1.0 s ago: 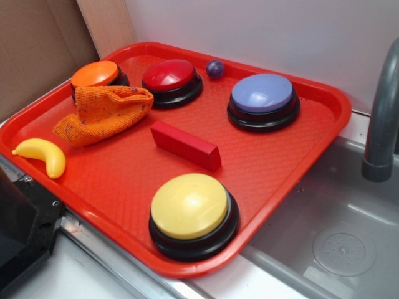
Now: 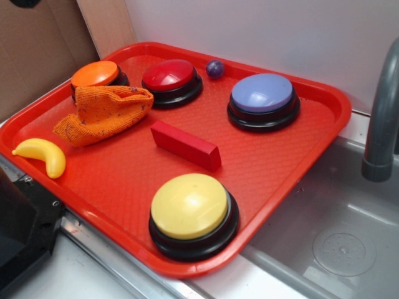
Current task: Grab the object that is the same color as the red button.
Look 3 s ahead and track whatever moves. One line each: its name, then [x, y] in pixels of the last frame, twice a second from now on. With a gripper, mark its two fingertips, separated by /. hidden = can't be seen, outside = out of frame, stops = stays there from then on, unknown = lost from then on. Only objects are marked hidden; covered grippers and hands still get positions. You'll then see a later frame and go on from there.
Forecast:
robot's right gripper: outside/[40, 2] [87, 12]/[73, 33] [121, 40]/[92, 67] [154, 71]/[124, 103] [183, 107]/[152, 138] [189, 133]/[164, 167] [181, 140]/[166, 160]

